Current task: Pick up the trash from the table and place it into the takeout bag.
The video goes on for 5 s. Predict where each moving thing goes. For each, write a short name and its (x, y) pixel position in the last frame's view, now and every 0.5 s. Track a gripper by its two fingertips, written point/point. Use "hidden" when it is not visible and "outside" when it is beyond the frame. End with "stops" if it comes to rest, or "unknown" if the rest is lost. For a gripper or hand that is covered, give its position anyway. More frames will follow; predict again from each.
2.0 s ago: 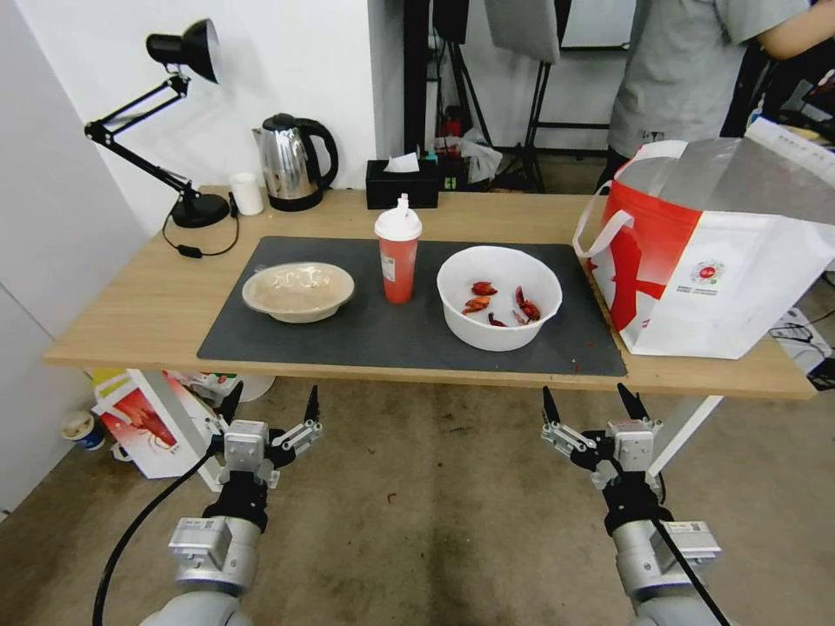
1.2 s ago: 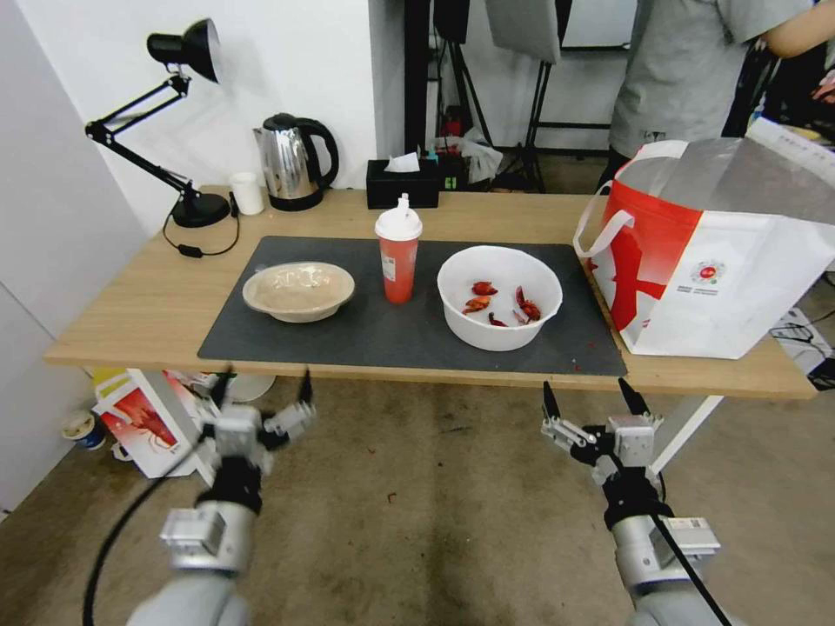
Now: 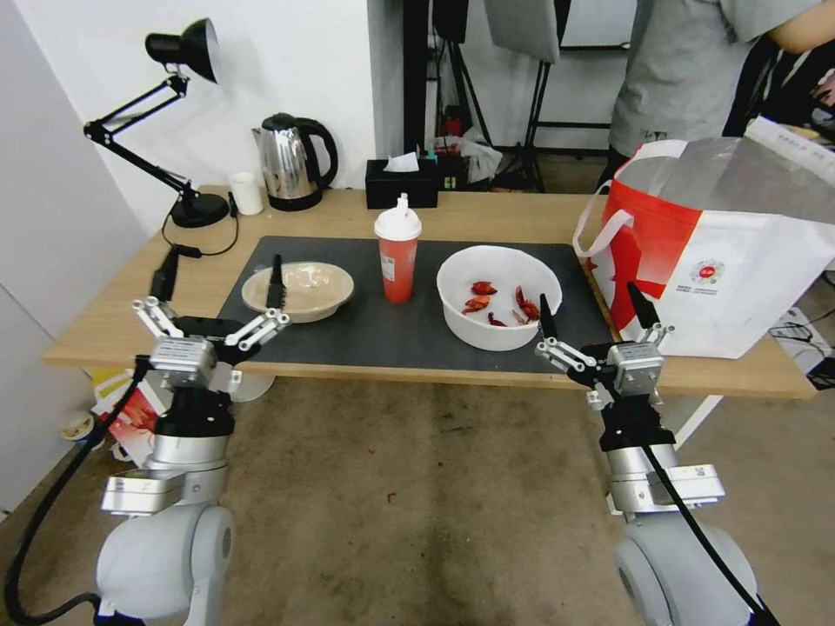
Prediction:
robot's left gripper: (177, 247)/(274, 257) (204, 278)/(292, 291) (199, 305)/(286, 319) (207, 325)/(291, 338) (209, 329)/(292, 341) (221, 329)/(304, 341) (235, 331)/(317, 344) (251, 332)/(331, 347) (250, 336)/(331, 351) (230, 332)/(313, 345) (232, 331)/(315, 344)
robot's right gripper: (628, 283)/(542, 295) (621, 294)/(543, 310) (619, 278)/(549, 305) (587, 275)/(532, 322) (584, 274)/(544, 331) (589, 267)/(556, 327) (592, 245)/(558, 307) (597, 209)/(560, 273) (547, 155)/(515, 222) (519, 219)/(495, 286) (528, 241)/(504, 309)

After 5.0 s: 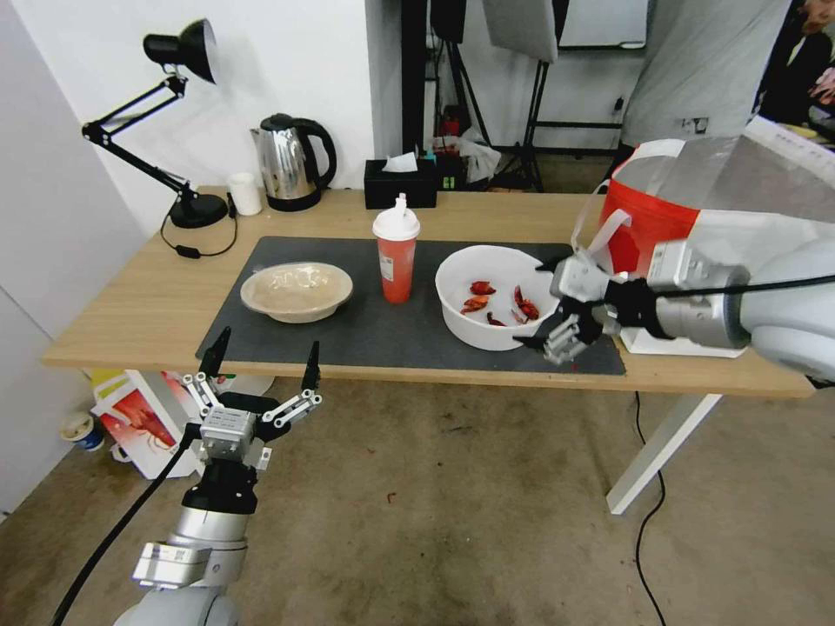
white plastic bowl with crayfish shells: (498, 297) (498, 297) (498, 297) (498, 297) (498, 297) (500, 297) (507, 294) (514, 290) (512, 278) (492, 269) (498, 249)
robot's right gripper: (528, 241)/(504, 309) (539, 306)/(523, 369) (527, 299)/(513, 359) (517, 298)/(503, 357) (509, 299)/(496, 355) (506, 310)/(494, 357) (503, 338)/(499, 355) (508, 338)/(508, 338) (502, 312)/(502, 312) (485, 311)/(485, 311) (493, 290)/(493, 290)

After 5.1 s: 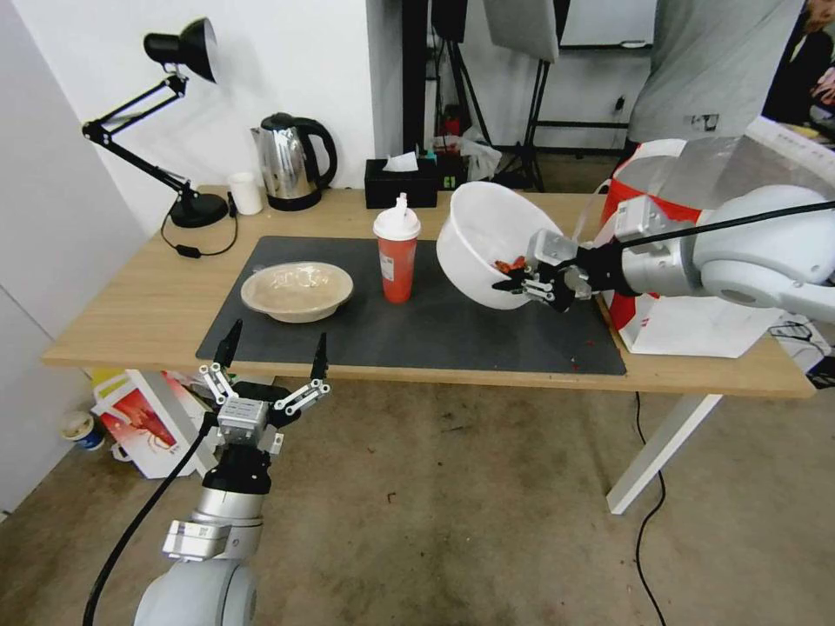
white plastic bowl with crayfish shells: (500, 245) (504, 218) (524, 164) (558, 124) (602, 111) (649, 111) (696, 111) (719, 120) hidden hidden hidden
robot's right gripper: (496, 285)/(496, 286) (502, 256)/(502, 256) (519, 202)/(519, 202) (557, 164)/(557, 164) (598, 124)/(598, 124) (654, 118)/(654, 118) (689, 144)/(689, 144) (708, 156)/(708, 156) (718, 149)/(698, 170) (728, 138)/(685, 187) (677, 83)/(609, 143)

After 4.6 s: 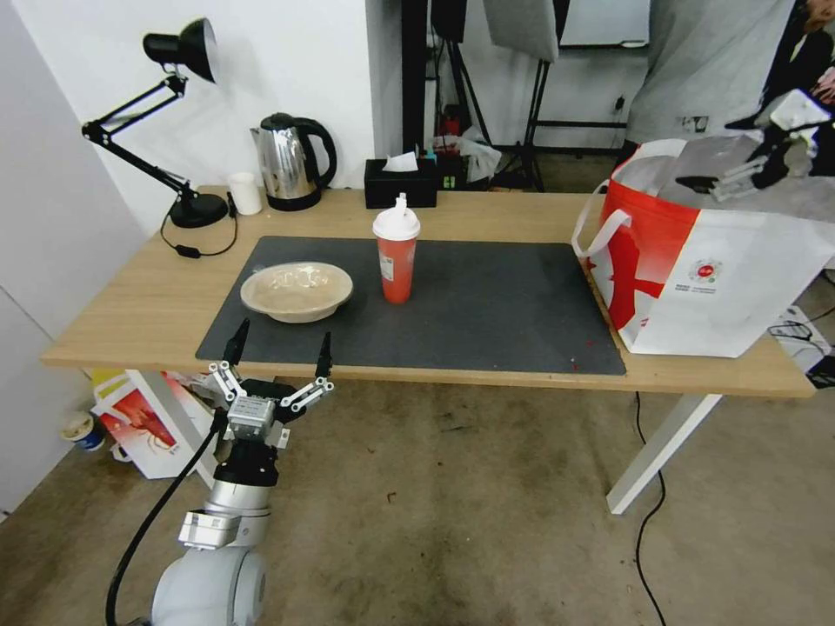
robot's left gripper: (250, 322)/(327, 335) (250, 317)/(327, 328) (251, 317)/(327, 329) (250, 316)/(325, 326) (246, 316)/(321, 325) (235, 318)/(311, 326) (229, 320)/(306, 328) (227, 320)/(304, 327) (226, 317)/(303, 325) (227, 318)/(305, 325) (223, 323)/(301, 331)
robot's right gripper: (725, 124)/(676, 177) (666, 90)/(595, 151) (689, 124)/(597, 184) (757, 180)/(653, 215) (729, 249)/(627, 262) (707, 308)/(608, 309) (686, 350)/(590, 353) (672, 376)/(578, 377) (657, 387)/(565, 388) (618, 360)/(533, 369) (556, 303)/(485, 323)

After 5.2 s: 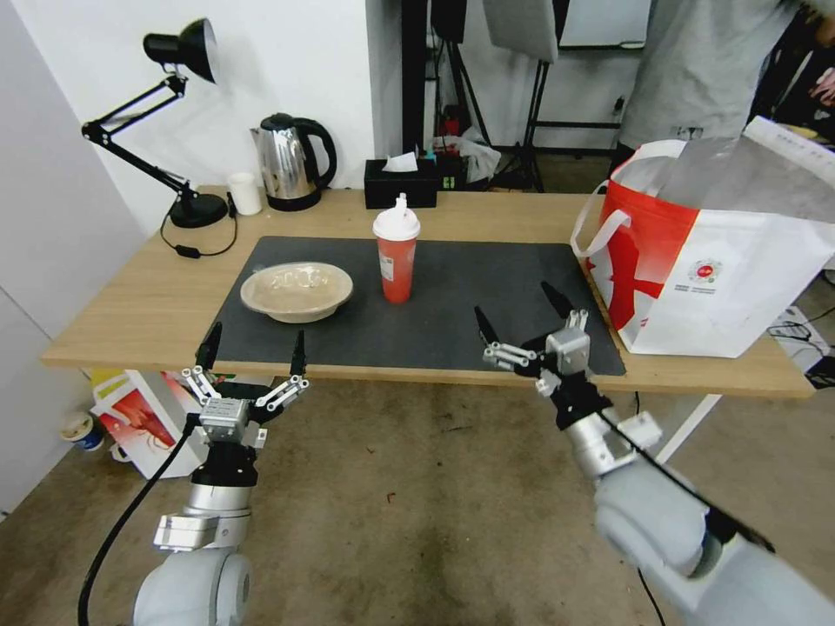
robot's left gripper: (222, 326)/(300, 334) (221, 326)/(299, 334) (214, 324)/(294, 332) (211, 325)/(292, 333) (208, 327)/(289, 335) (210, 328)/(290, 335) (210, 327)/(289, 334) (208, 328)/(287, 336) stops
robot's right gripper: (540, 281)/(477, 306) (516, 262)/(460, 286) (493, 267)/(439, 289) (470, 264)/(419, 286) (457, 251)/(408, 273) (448, 259)/(401, 279) (446, 253)/(401, 271) (435, 253)/(390, 270) (432, 254)/(389, 271) (426, 255)/(384, 272) (420, 257)/(378, 274)

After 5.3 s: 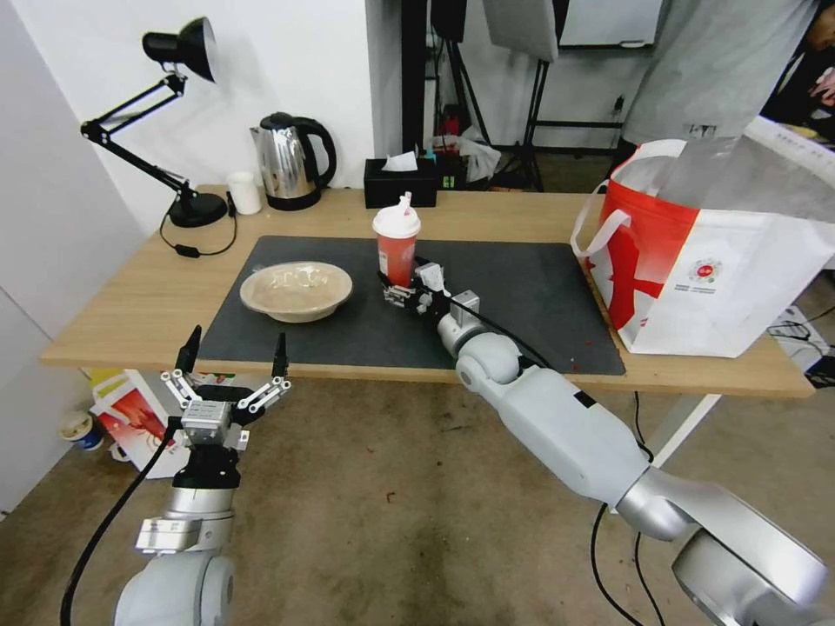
red drink cup with white lid: (397, 248) (404, 245) (412, 243) (425, 237) (460, 218) (494, 192) (550, 170) (626, 130) (705, 86) (765, 78) (775, 81)
robot's left gripper: (202, 330)/(282, 337) (204, 327)/(283, 333) (205, 326)/(284, 332) (206, 324)/(284, 331) (213, 322)/(292, 330) (218, 320)/(296, 328) (226, 318)/(302, 326) (233, 318)/(309, 326) (232, 319)/(307, 327) (230, 321)/(306, 329) (226, 324)/(302, 332)
robot's right gripper: (417, 259)/(380, 273) (408, 262)/(391, 269) (405, 266)/(402, 267) (419, 257)/(416, 258) (456, 242)/(453, 243) (487, 218)/(483, 219) (542, 195)/(538, 196) (600, 176)/(595, 178) (685, 121)/(679, 122) (745, 111)/(740, 112) (753, 116)/(748, 117)

